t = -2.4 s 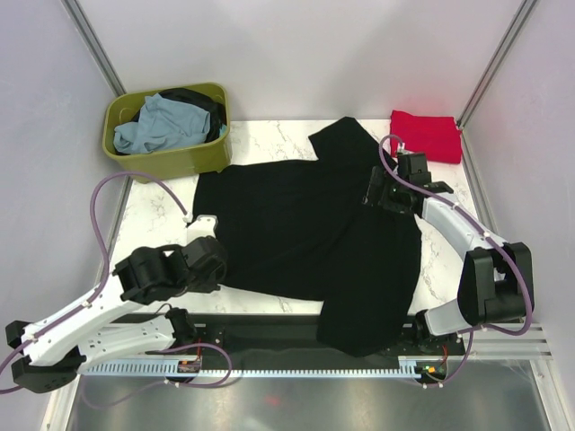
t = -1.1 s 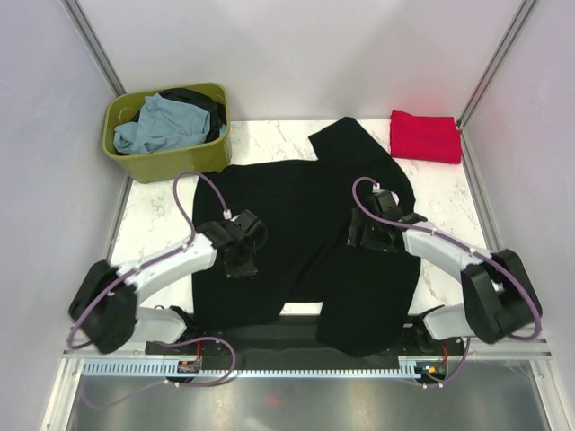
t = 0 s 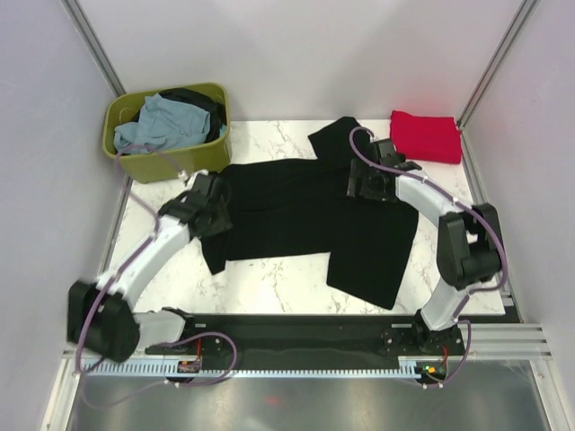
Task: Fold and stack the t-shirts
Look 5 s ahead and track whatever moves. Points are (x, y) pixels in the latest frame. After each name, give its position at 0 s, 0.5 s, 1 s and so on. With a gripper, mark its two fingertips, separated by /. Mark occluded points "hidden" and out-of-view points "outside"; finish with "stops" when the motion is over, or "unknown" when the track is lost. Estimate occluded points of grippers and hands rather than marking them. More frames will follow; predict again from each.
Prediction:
black t-shirt: (318, 210) (318, 210) (318, 210) (318, 210) (318, 210) (318, 210) (317, 209) (315, 211) (313, 211) (311, 208) (312, 200)
robot's left gripper: (211, 230)/(226, 225) (200, 276)/(216, 265) (210, 267)/(215, 264) (214, 255)/(214, 255) (214, 253)/(214, 253) (214, 252)/(214, 252) (215, 253)/(215, 253) (204, 239)/(204, 239) (193, 258)/(193, 258) (201, 238)/(201, 238) (195, 220)/(195, 220)
robot's right gripper: (352, 194)/(380, 198) (349, 196)/(377, 200) (349, 198)/(377, 201) (357, 248)/(386, 256) (354, 292)/(381, 303) (367, 291)/(382, 299) (374, 287)/(374, 287) (397, 258)/(397, 258) (414, 249)/(414, 249) (391, 216)/(391, 216) (388, 186)/(388, 186)

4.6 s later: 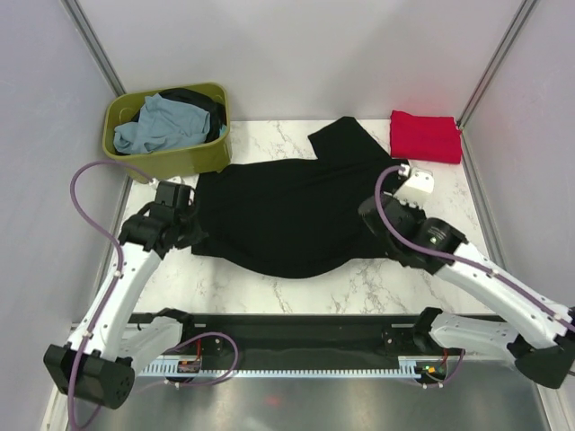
robot's left gripper: (201, 236)/(201, 236) (195, 220)/(195, 220) (193, 218)/(193, 218) (177, 222)/(201, 209) (197, 262)/(214, 244) (198, 257)/(212, 239) (206, 247)/(206, 247) (199, 242)/(199, 242) (186, 249)/(206, 228) (178, 236)/(202, 222) (178, 235)/(201, 221)
robot's right gripper: (390, 213)/(390, 213) (387, 185)/(387, 185) (382, 174)/(382, 174) (390, 163)/(418, 171) (408, 224)/(428, 243) (412, 231)/(416, 235) (418, 234)/(418, 234) (436, 246)/(436, 246) (432, 237)/(449, 263) (384, 232)/(402, 247) (382, 242)/(387, 246)

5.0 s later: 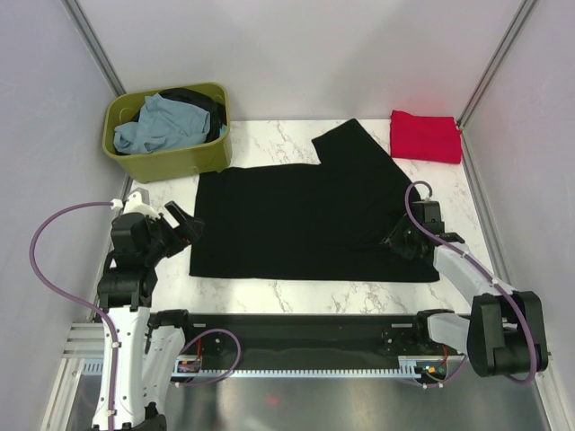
black t-shirt: (316, 216) (316, 216) (316, 216) (316, 216) (318, 219) (318, 225) (318, 229) stops
robot's left gripper: (178, 235)/(201, 221) (178, 234)/(201, 221) (180, 233)/(203, 220) (229, 243)/(251, 234) (236, 246)/(256, 236) (230, 277)/(251, 266) (214, 227)/(242, 219) (197, 237)/(228, 233) stops
robot's right gripper: (382, 242)/(387, 246) (361, 224)/(364, 226) (353, 195)/(374, 202) (361, 222)/(382, 228) (361, 229)/(380, 237) (361, 255)/(382, 264) (364, 190)/(393, 200) (358, 127)/(382, 134) (356, 131)/(378, 137) (367, 134)/(367, 134) (368, 129)/(368, 129)

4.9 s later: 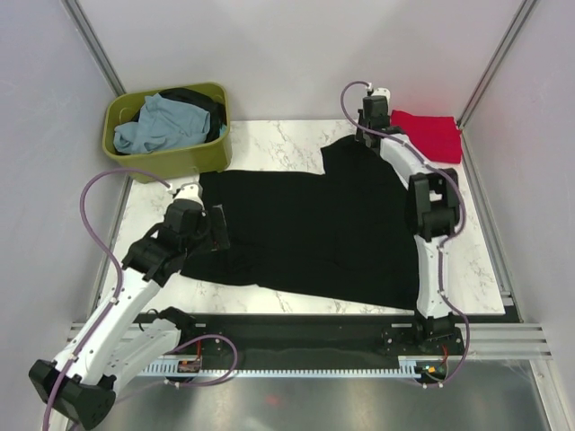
black t-shirt: (318, 229) (311, 239) (307, 243) (307, 246) (310, 249) stops
robot's left gripper: (198, 238)/(229, 234) (202, 215)/(233, 209) (212, 208)/(241, 200) (221, 207)/(248, 198) (238, 210)/(263, 201) (253, 226)/(278, 217) (230, 164)/(254, 156) (234, 176)/(256, 169) (240, 191)/(264, 189) (236, 187)/(260, 184) (232, 185)/(255, 181)
robot's right gripper: (365, 133)/(365, 133) (383, 178)/(383, 178) (384, 222)/(384, 222) (385, 243)/(385, 243) (416, 221)/(416, 221) (430, 209)/(430, 209) (421, 214)/(421, 214) (418, 215)/(418, 215) (416, 216)/(416, 216) (416, 218)/(416, 218) (413, 221)/(413, 221)

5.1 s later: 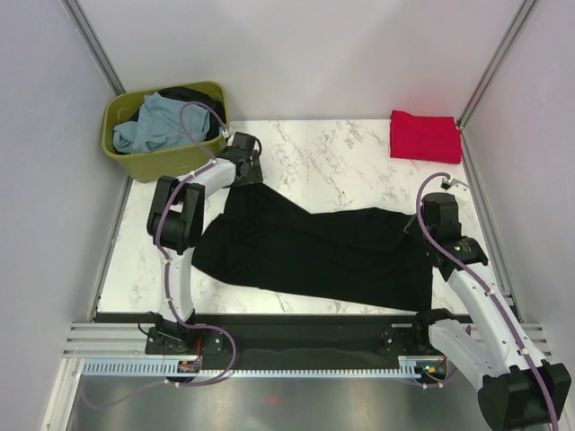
black t-shirt: (311, 249) (311, 249) (314, 246) (317, 223) (317, 228) (316, 248) (316, 250) (316, 251) (310, 242) (297, 221) (311, 216)
robot's left gripper: (232, 184)/(254, 180) (245, 181)/(245, 181) (236, 175)/(236, 175) (209, 159)/(209, 159) (212, 164)/(212, 164) (209, 199)/(209, 199) (197, 212)/(212, 206) (194, 198)/(217, 187) (235, 216)/(257, 213) (246, 230)/(267, 228) (296, 253)/(314, 248)
robot's right gripper: (413, 221)/(413, 221) (412, 221)/(412, 221) (408, 178)/(408, 178) (408, 110)/(408, 110) (412, 124)/(412, 124) (416, 203)/(416, 203) (412, 234)/(415, 237) (394, 241)/(406, 251) (364, 240)/(379, 246) (335, 184)/(348, 189) (309, 150)/(321, 154)

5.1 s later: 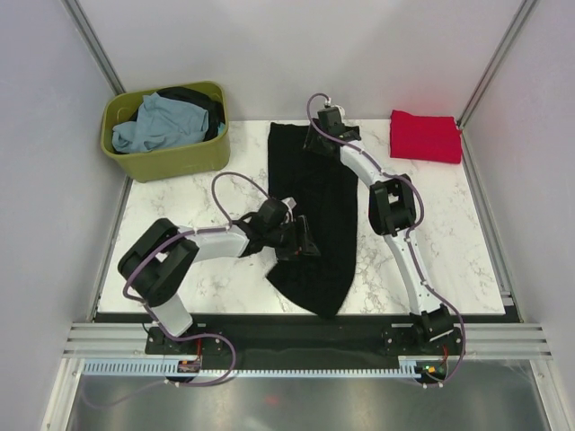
black t-shirt: (314, 216) (320, 214) (320, 214) (320, 214) (319, 213) (319, 212) (319, 212) (319, 212) (319, 212) (314, 211) (301, 207)
robot's left gripper: (301, 258)/(319, 253) (279, 274)/(301, 272) (266, 288)/(285, 288) (275, 293)/(288, 293) (284, 296)/(285, 296) (246, 314)/(263, 313) (276, 277)/(299, 275) (279, 231)/(296, 228) (277, 199)/(293, 196) (278, 177)/(292, 173) (265, 180)/(283, 174)
robot's right gripper: (306, 147)/(320, 150) (303, 138)/(321, 143) (317, 132)/(339, 137) (332, 186)/(354, 191) (323, 203)/(342, 206) (325, 201)/(345, 204) (348, 220)/(372, 224) (343, 273)/(366, 275) (346, 281)/(368, 283) (346, 283)/(369, 285) (340, 283)/(362, 284)

